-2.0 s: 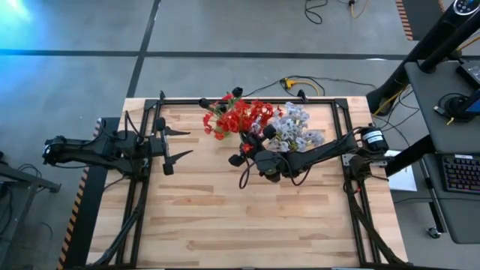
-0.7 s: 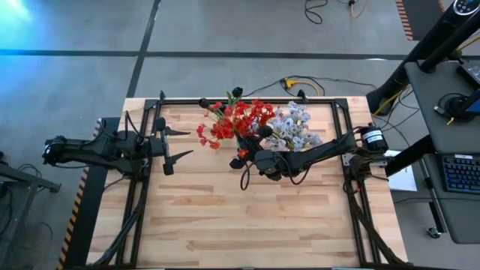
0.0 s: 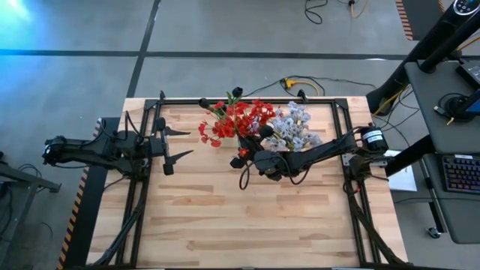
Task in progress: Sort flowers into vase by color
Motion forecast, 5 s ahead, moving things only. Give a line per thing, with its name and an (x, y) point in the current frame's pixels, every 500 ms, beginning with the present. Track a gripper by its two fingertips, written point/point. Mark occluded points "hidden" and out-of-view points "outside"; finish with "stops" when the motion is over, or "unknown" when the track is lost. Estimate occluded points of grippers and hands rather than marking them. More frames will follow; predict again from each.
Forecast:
red flower bunch: (238, 123) (239, 122) (240, 121) (241, 121) stops
robot's right gripper: (238, 131)/(238, 131) (239, 131)/(239, 131) (240, 131)/(242, 129) (241, 130)/(241, 129) (241, 128)/(242, 128) stops

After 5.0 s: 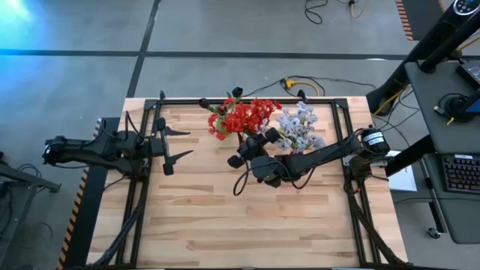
robot's right gripper: (239, 132)/(245, 127) (237, 130)/(245, 124) (238, 126)/(240, 125) (243, 125)/(244, 125) (246, 127)/(246, 127) (246, 128)/(246, 128) (245, 132)/(245, 132) (242, 132)/(244, 130) (237, 133)/(242, 129) (235, 147)/(240, 140) (238, 143)/(245, 136)

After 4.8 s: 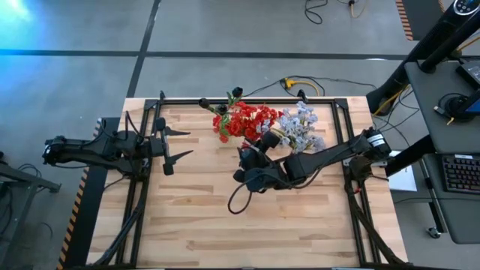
red flower bunch: (247, 123) (247, 123) (247, 123) (250, 123) (252, 122) (256, 120) stops
robot's right gripper: (239, 147)/(245, 139) (238, 138)/(244, 131) (240, 133)/(241, 132) (243, 134)/(243, 134) (245, 133)/(245, 133) (248, 135)/(248, 135) (248, 135)/(249, 134) (244, 134)/(248, 131) (242, 133)/(249, 127) (245, 141)/(251, 135) (260, 170)/(263, 163)

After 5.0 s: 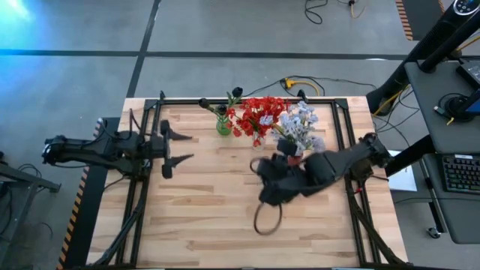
pale blue flower bunch: (296, 130) (296, 130) (296, 130) (296, 130) (298, 129) (302, 133) (306, 140) (308, 144) stops
robot's left gripper: (193, 138)/(194, 153) (200, 153)/(198, 168) (211, 161)/(205, 177) (203, 154)/(198, 169) (175, 131)/(177, 146) (165, 122)/(170, 136) (164, 122)/(169, 136) (159, 115)/(166, 127) (174, 125)/(180, 137) (188, 142)/(191, 154) (188, 141)/(191, 154)
robot's right gripper: (260, 170)/(263, 163) (269, 191)/(271, 184) (238, 226)/(235, 219) (242, 198)/(240, 191) (281, 176)/(279, 169) (312, 170)/(310, 163) (323, 168)/(321, 162) (341, 167)/(338, 161) (327, 174)/(325, 168) (314, 180)/(313, 176) (313, 180)/(311, 176)

